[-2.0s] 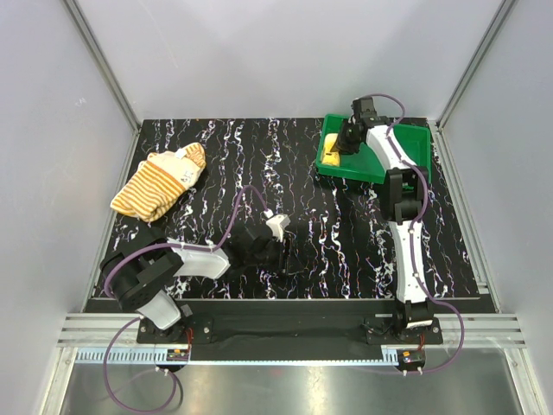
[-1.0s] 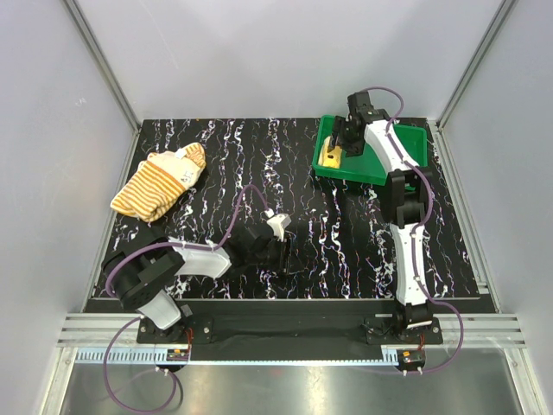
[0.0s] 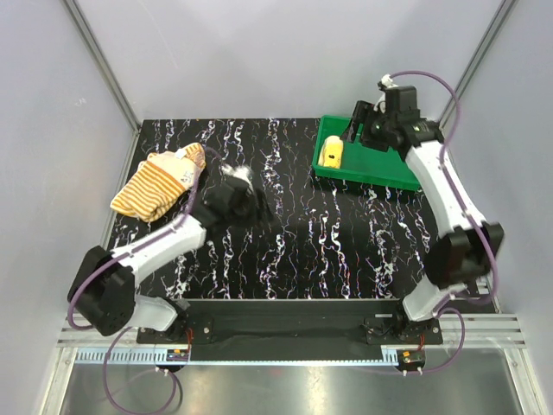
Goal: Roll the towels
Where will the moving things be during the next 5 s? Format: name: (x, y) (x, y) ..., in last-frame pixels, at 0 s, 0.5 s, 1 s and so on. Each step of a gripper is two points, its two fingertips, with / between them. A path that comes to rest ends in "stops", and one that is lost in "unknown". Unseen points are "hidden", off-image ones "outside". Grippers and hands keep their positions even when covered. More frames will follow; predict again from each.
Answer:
orange striped towel: (160, 182) (160, 182) (160, 182) (160, 183) (161, 183) (161, 184) (162, 184) (170, 178) (199, 186) (242, 215) (242, 215)
robot's left gripper: (253, 219)/(271, 217) (153, 207)/(167, 190) (139, 220)/(149, 201) (129, 223)/(137, 204) (120, 227)/(126, 207) (118, 209)/(123, 187) (119, 214)/(123, 196) (130, 204)/(130, 204) (202, 153)/(216, 149) (199, 211)/(231, 205) (167, 229)/(189, 210)
robot's right gripper: (342, 138)/(362, 143) (315, 191)/(335, 195) (319, 199)/(340, 203) (322, 207)/(344, 210) (321, 212)/(342, 215) (321, 212)/(342, 216) (320, 214)/(341, 217) (320, 215)/(341, 219) (337, 211)/(363, 216) (339, 213)/(366, 220) (298, 175)/(317, 181)

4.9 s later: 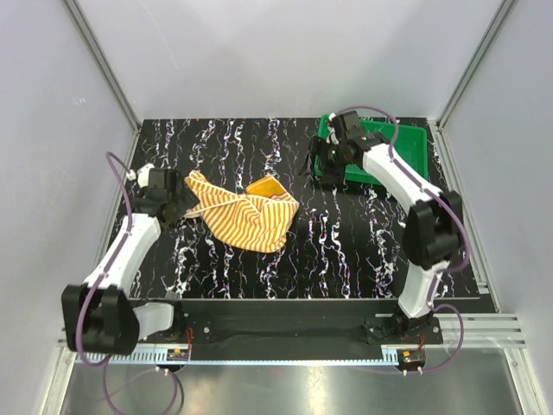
orange striped towel: (242, 215) (242, 215) (242, 215) (241, 215) (232, 219) (221, 225) (210, 231) (209, 231) (209, 230) (218, 222) (260, 192)
robot's left gripper: (167, 221)/(191, 203) (169, 242)/(183, 219) (162, 227)/(171, 206) (165, 206)/(165, 206) (100, 184)/(100, 184) (139, 229)/(139, 229) (140, 228)/(140, 228) (142, 228)/(142, 228) (143, 226)/(143, 226) (148, 203)/(148, 203) (159, 127)/(159, 127)
robot's right gripper: (300, 176)/(319, 182) (300, 197)/(318, 202) (299, 198)/(317, 204) (295, 196)/(313, 201) (299, 203)/(317, 208) (288, 191)/(302, 195) (277, 184)/(291, 188) (272, 190)/(272, 190) (284, 195)/(284, 195) (324, 165)/(324, 165) (382, 117)/(382, 117)

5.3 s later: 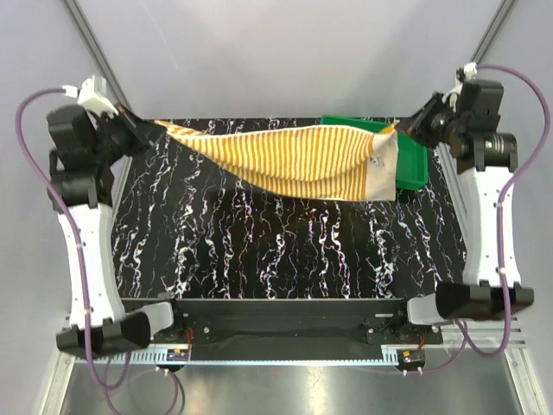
orange striped towel: (302, 162) (290, 231) (289, 244) (289, 246) (289, 246) (289, 246) (288, 246) (288, 246) (287, 246) (281, 245) (278, 245)
robot's left gripper: (164, 127)/(164, 127) (174, 226)/(174, 226) (135, 248)/(160, 224) (161, 227)/(181, 207) (184, 226)/(200, 209) (200, 217)/(201, 217) (177, 212)/(177, 212) (204, 212)/(217, 203) (203, 218)/(218, 210) (173, 219)/(187, 210) (168, 213)/(180, 204)
robot's right gripper: (398, 127)/(398, 127) (390, 240)/(390, 240) (387, 245)/(404, 268) (375, 214)/(393, 236) (385, 213)/(401, 233) (390, 212)/(406, 231) (389, 210)/(403, 229) (385, 209)/(400, 228) (385, 209)/(400, 228) (384, 209)/(398, 228) (378, 216)/(385, 226)

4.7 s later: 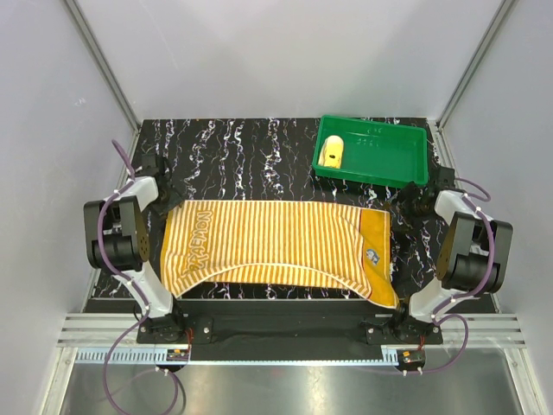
orange striped towel: (278, 245) (279, 245) (281, 241) (286, 228) (288, 222) (288, 222) (289, 223) (289, 226) (289, 233) stops
robot's left gripper: (166, 216)/(179, 206) (168, 217)/(181, 207) (183, 210)/(183, 210) (186, 193)/(186, 193) (173, 202)/(187, 191) (186, 260)/(197, 248) (178, 269)/(188, 256) (159, 268)/(165, 255) (161, 233)/(172, 218) (169, 258)/(181, 243) (173, 278)/(185, 263)
robot's right gripper: (381, 209)/(394, 228) (378, 216)/(386, 227) (386, 216)/(386, 216) (394, 197)/(394, 197) (395, 189)/(409, 203) (363, 216)/(380, 233) (374, 231)/(388, 253) (394, 239)/(403, 263) (398, 217)/(409, 240) (371, 211)/(387, 229) (365, 202)/(383, 219)

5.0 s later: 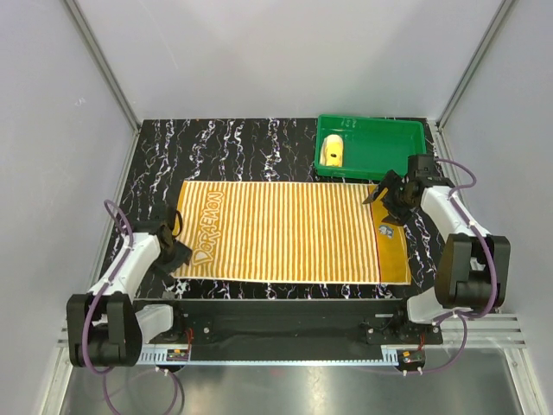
orange striped towel: (289, 233) (289, 233) (289, 232) (291, 232) (292, 232) (292, 232) (292, 232) (292, 232) (292, 230) (292, 223) (292, 211)
robot's left gripper: (173, 279)/(185, 264) (169, 278)/(178, 266) (176, 266)/(176, 266) (187, 253)/(187, 253) (195, 247)/(195, 247) (195, 246)/(195, 246) (195, 246)/(195, 246) (195, 246)/(195, 246) (194, 247)/(194, 247) (186, 234)/(186, 234) (182, 210)/(182, 210)
robot's right gripper: (365, 203)/(383, 219) (360, 203)/(377, 219) (366, 209)/(385, 225) (376, 242)/(395, 261) (375, 263)/(393, 284) (361, 277)/(376, 297) (373, 268)/(383, 281) (375, 273)/(382, 281) (379, 275)/(379, 275) (381, 250)/(381, 250) (380, 218)/(380, 218)

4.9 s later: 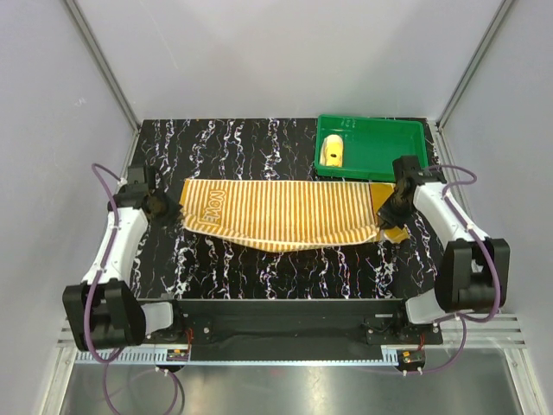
orange striped towel: (292, 213) (292, 207) (291, 203) (288, 199) (286, 197) (285, 196) (285, 196) (285, 196) (279, 201) (272, 205) (271, 206)
robot's left gripper: (182, 217)/(182, 217) (183, 202)/(183, 202) (183, 190)/(183, 190) (185, 178)/(185, 178) (170, 168)/(182, 156) (169, 210)/(182, 198) (169, 212)/(181, 201) (174, 205)/(181, 197) (165, 202)/(167, 201) (143, 224)/(157, 210) (171, 210)/(186, 199)
robot's right gripper: (380, 228)/(380, 228) (376, 202)/(376, 202) (372, 194)/(372, 194) (367, 180)/(379, 188) (390, 162)/(407, 174) (370, 211)/(387, 223) (377, 218)/(391, 232) (377, 219)/(390, 231) (376, 219)/(389, 232) (377, 215)/(392, 231) (372, 218)/(385, 234)

